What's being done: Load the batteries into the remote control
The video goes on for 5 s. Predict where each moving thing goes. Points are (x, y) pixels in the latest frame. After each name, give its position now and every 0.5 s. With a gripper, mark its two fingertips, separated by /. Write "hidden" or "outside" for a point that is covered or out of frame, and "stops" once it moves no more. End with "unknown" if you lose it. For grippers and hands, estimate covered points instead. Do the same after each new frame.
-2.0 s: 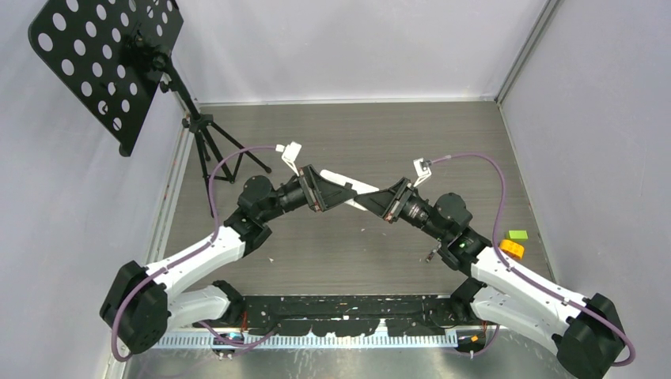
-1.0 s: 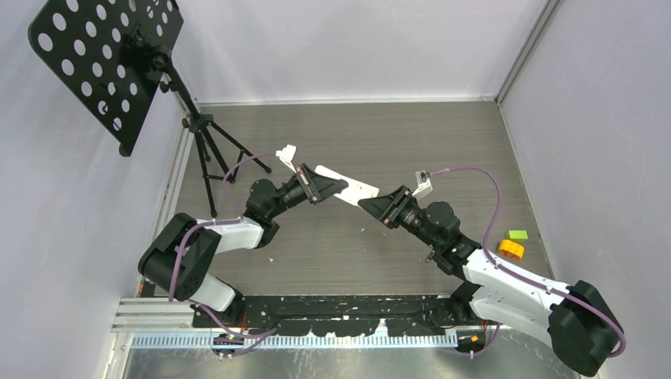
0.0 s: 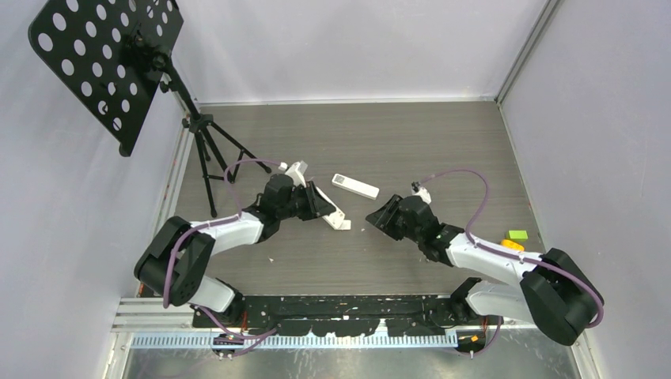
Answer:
white remote control: (328, 207) (331, 204) (338, 199) (341, 196) (342, 195) (334, 194) (320, 191) stops
small dark battery: hidden (431, 254) (431, 254) (431, 254) (431, 254) (431, 254) (431, 254) (431, 254) (431, 254) (424, 247) (392, 214)
robot's left gripper: (330, 208)/(334, 207) (337, 208)/(340, 209) (346, 202)/(348, 203) (351, 194)/(352, 194) (348, 196)/(350, 197) (343, 196)/(345, 197) (322, 191)/(326, 192) stops
robot's right gripper: (368, 217)/(377, 223) (377, 215)/(396, 224) (356, 213)/(369, 216) (353, 207)/(356, 207) (357, 205)/(358, 205) (358, 208)/(370, 208) (410, 221)/(422, 229) (425, 240)/(439, 253) (428, 245)/(436, 253) (427, 249)/(432, 254) (412, 231)/(413, 231)

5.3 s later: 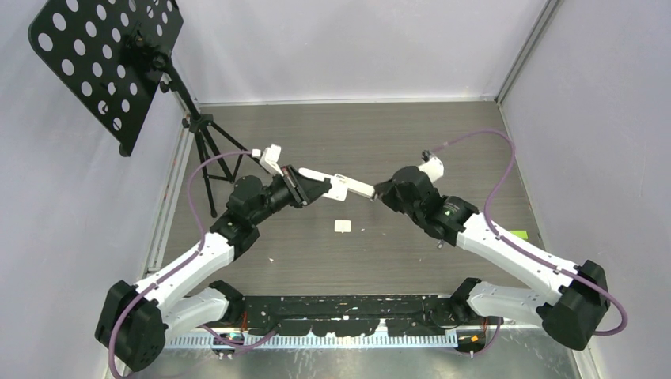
white remote control: (322, 183) (322, 179) (313, 180) (312, 176) (313, 175) (315, 177) (315, 174) stops
small dark battery: (374, 195) (351, 176) (336, 178) hidden hidden hidden hidden (335, 171) hidden hidden hidden
robot's left gripper: (326, 184)/(329, 183) (328, 178)/(330, 176) (320, 178)/(320, 176) (321, 174)/(321, 172) (322, 173)/(322, 170) (324, 174)/(324, 172) (324, 173)/(323, 170) (323, 169)/(322, 167) stops
robot's right gripper: (379, 188)/(379, 188) (354, 163)/(354, 164) (340, 166)/(340, 166) (337, 162)/(337, 162) (333, 163)/(336, 164) (332, 168)/(339, 169) (330, 169)/(346, 171) (340, 167)/(361, 178) (324, 158)/(333, 178) (328, 154)/(333, 172) (332, 153)/(336, 168)

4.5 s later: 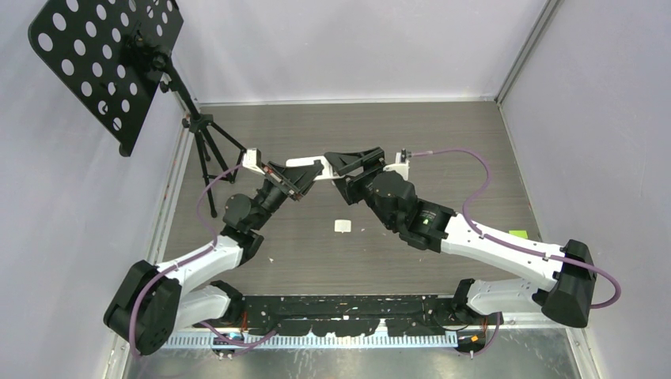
white remote control: (313, 169) (315, 169) (318, 169) (323, 169) (324, 168) (323, 168) (323, 173) (323, 179) (326, 188) (329, 195) (329, 195)
small dark battery: hidden hidden hidden (343, 168) (343, 167) (342, 168) (341, 175) (341, 182) (342, 193) (344, 201) (344, 201)
robot's left gripper: (322, 166)/(322, 165) (325, 167)/(325, 166) (326, 166)/(325, 165) (331, 166)/(329, 164) (331, 166)/(329, 164) (331, 164)/(329, 162) (330, 164)/(328, 162) (327, 170)/(328, 169) (332, 191)/(334, 191) stops
robot's right gripper: (328, 154)/(333, 172) (332, 152)/(336, 168) (333, 155)/(336, 166) (342, 154)/(346, 167) (346, 152)/(351, 166) (340, 157)/(344, 165) (340, 160)/(343, 165) (359, 161)/(372, 174) (423, 196)/(439, 212) (439, 236)/(448, 245) (437, 241)/(445, 250)

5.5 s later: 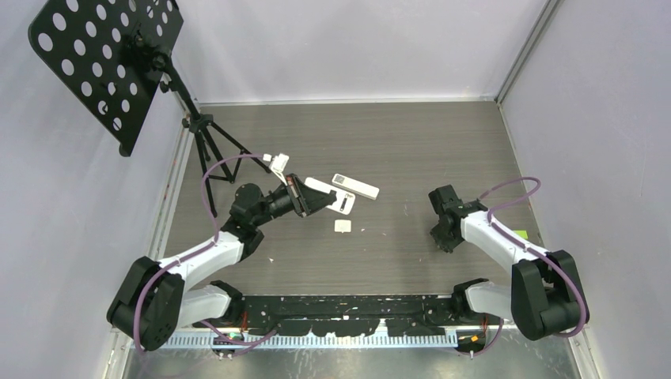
white remote control: (330, 196) (338, 197) (352, 204) (352, 204) (352, 204) (352, 204) (352, 203) (352, 204) (354, 207) (352, 220) (348, 234)
small dark battery: (345, 202) (351, 205) (362, 216) (362, 216) (362, 216) (362, 216) (362, 216) hidden (363, 222) (357, 238) (351, 251)
small dark battery: hidden (411, 222) (374, 213) (369, 215) (365, 218) (363, 219) (363, 219) (364, 221) (365, 224) (360, 241) (353, 255)
robot's left gripper: (333, 195)/(335, 196) (338, 196)/(340, 196) (354, 207)/(356, 206) (354, 209)/(356, 208) (353, 208)/(355, 207) (354, 205)/(356, 204) (354, 205)/(357, 204) (355, 206)/(357, 205) (357, 211)/(359, 210) (353, 227)/(354, 225) (347, 241)/(349, 240)
robot's right gripper: (439, 242)/(444, 247) (424, 228)/(426, 230) (375, 210)/(376, 211) (365, 216)/(366, 218) (364, 219)/(365, 220) (363, 220)/(365, 221) (363, 220)/(365, 223) (360, 217)/(368, 225) (363, 213)/(380, 227) (364, 228)/(382, 231) (350, 239)/(365, 237)

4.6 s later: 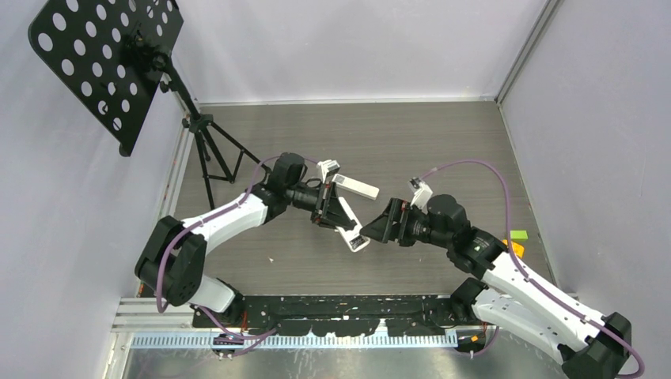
white remote control: (351, 223) (347, 236) (346, 238) (346, 239) (346, 239) (346, 240) (346, 240) (344, 238) (319, 219) (295, 212) (282, 210)
small dark battery: (356, 241) (350, 253) hidden hidden hidden hidden hidden hidden (323, 224) (309, 219) (299, 216)
small dark battery: (359, 244) (352, 257) hidden hidden hidden hidden hidden hidden (325, 226) (311, 220) (301, 216)
robot's left gripper: (352, 229)/(354, 227) (347, 242)/(349, 240) (346, 244)/(349, 242) (346, 244)/(348, 242) (347, 244)/(349, 243) (347, 245)/(349, 244) (348, 246)/(349, 245) (347, 245)/(349, 244) (323, 221)/(326, 220) (297, 212)/(301, 211) (286, 210)/(291, 209)
robot's right gripper: (361, 231)/(379, 234) (349, 241)/(363, 238) (347, 258)/(361, 249) (345, 261)/(359, 252) (345, 260)/(356, 253) (345, 259)/(353, 254) (347, 259)/(353, 255) (348, 255)/(359, 248) (364, 228)/(377, 229) (335, 213)/(345, 219) (332, 216)/(340, 224)

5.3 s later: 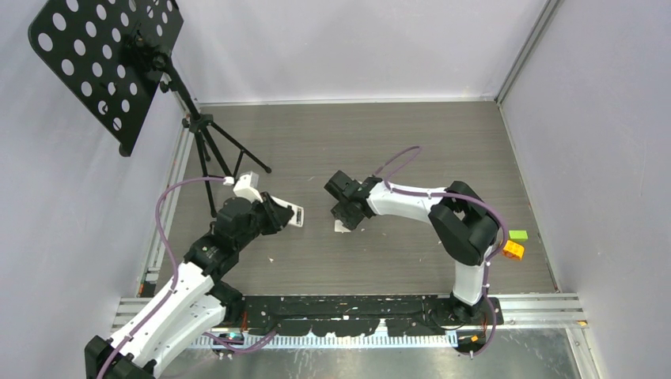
white remote control: (281, 210) (281, 211) (283, 212) (285, 213) (285, 213) (286, 213) (298, 209) (319, 203) (320, 196) stops
small white battery cover: (343, 226) (344, 224) (358, 233) (367, 239) (367, 239) (366, 237) (355, 224) (338, 202) (340, 197) (336, 199) (334, 201)
small dark battery: (298, 216) (298, 217) (299, 217) (300, 218) (301, 218) (302, 218) (314, 215) (336, 209) stops
small dark battery: (300, 217) (300, 218) (301, 218) (302, 219) (303, 219) (304, 219) (317, 217) (338, 210) stops
robot's left gripper: (287, 211)/(291, 210) (287, 212)/(292, 211) (287, 213)/(291, 212) (290, 213)/(294, 212) (290, 213)/(295, 212) (290, 213)/(295, 212) (300, 212)/(304, 211) (325, 204)/(327, 201) (325, 198)/(326, 195) stops
robot's right gripper: (338, 216)/(345, 223) (344, 217)/(346, 219) (356, 226)/(356, 226) (359, 235)/(366, 235) (360, 237)/(366, 237) (363, 235)/(363, 235) (350, 211)/(350, 211) (332, 193)/(332, 193) stops

